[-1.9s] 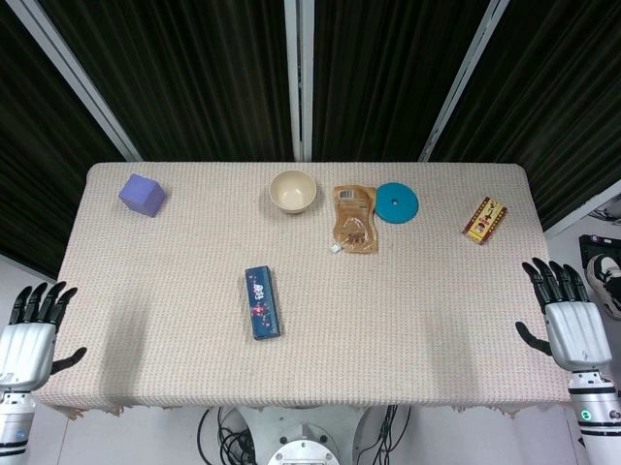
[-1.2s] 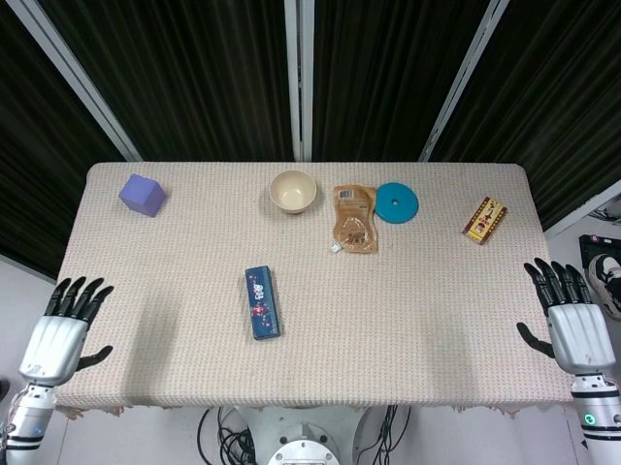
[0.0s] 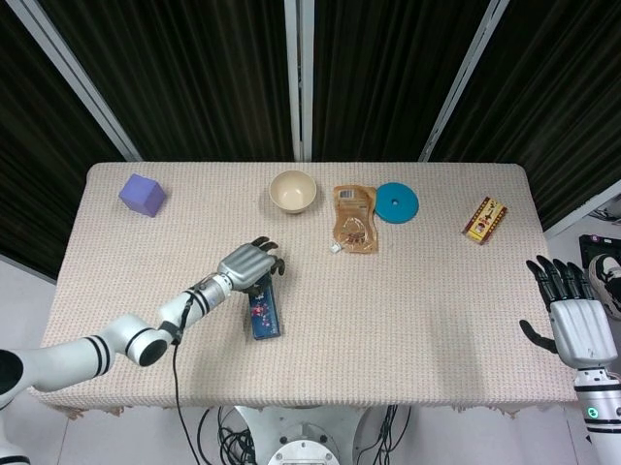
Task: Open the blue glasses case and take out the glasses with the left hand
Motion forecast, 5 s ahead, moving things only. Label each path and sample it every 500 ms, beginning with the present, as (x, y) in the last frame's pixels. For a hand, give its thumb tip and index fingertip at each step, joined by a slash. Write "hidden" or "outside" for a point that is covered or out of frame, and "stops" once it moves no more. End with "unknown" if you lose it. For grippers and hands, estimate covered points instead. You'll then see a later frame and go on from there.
blue glasses case: (262, 302) (249, 308) (249, 313) (249, 313) (249, 312) (245, 306) (241, 296) (239, 287) (239, 284) (239, 284) (244, 265)
wire-frame glasses: hidden hidden hidden hidden hidden hidden (240, 296) (240, 296) (240, 296) (240, 296) (234, 274)
left hand: (258, 292)/(281, 273) (223, 297)/(243, 280) (232, 314)/(249, 281) (246, 325)/(265, 294) (245, 322)/(261, 296) (237, 319)/(257, 291) (232, 303)/(251, 272) (225, 284)/(240, 250) (226, 299)/(245, 259) (226, 313)/(246, 265) (209, 268)/(215, 218)
right hand: (521, 322)/(528, 262) (511, 320)/(515, 261) (514, 322)/(518, 262) (511, 322)/(514, 262) (514, 323)/(518, 263) (516, 323)/(522, 263) (520, 326)/(527, 265) (524, 327)/(532, 266) stops

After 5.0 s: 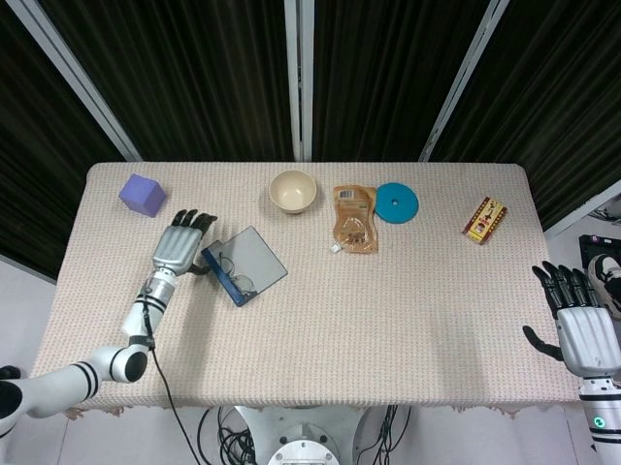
blue glasses case: (244, 265) (244, 265) (244, 265) (241, 269) (224, 282) (218, 285) (221, 290) (233, 309) stops
wire-frame glasses: (234, 274) (234, 274) (233, 274) (228, 274) (209, 280) (205, 281) (211, 285) (233, 295) stops
left hand: (209, 268)/(215, 218) (222, 284)/(235, 264) (231, 295)/(241, 282) (228, 303)/(236, 295) (197, 294)/(202, 284) (190, 268)/(195, 252) (206, 279)/(214, 256) (242, 292)/(251, 270) (233, 290)/(242, 271) (229, 288)/(236, 273) (228, 288)/(233, 277)

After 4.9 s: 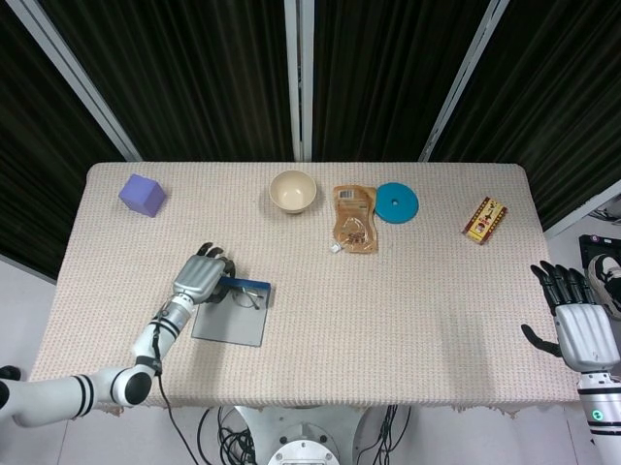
blue glasses case: (232, 310) (231, 310) (235, 285) (237, 268) (238, 269) (241, 265) (246, 267) (248, 262) stops
wire-frame glasses: (233, 295) (232, 295) (238, 272) (240, 256) (240, 258) (244, 256) (246, 274) (251, 290) stops
left hand: (228, 288)/(233, 277) (226, 288)/(232, 276) (232, 263)/(237, 252) (230, 248)/(234, 236) (233, 248)/(238, 237) (237, 246)/(242, 234) (238, 253)/(245, 238) (235, 249)/(241, 224) (244, 271)/(251, 248) (250, 297)/(260, 279) (246, 303)/(254, 290)

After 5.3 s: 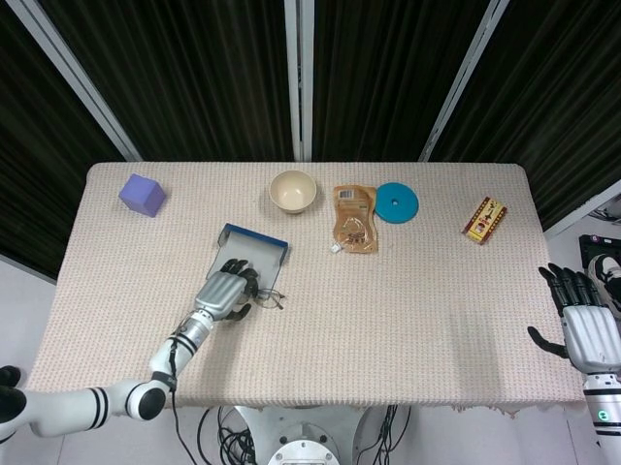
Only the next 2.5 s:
wire-frame glasses: (255, 295) (258, 296) (252, 295) (233, 315) (225, 331) (227, 333)
left hand: (249, 305)/(255, 294) (255, 297)/(257, 293) (249, 297)/(251, 292) (229, 316)/(230, 311) (217, 329)/(219, 288) (147, 311)/(141, 255)

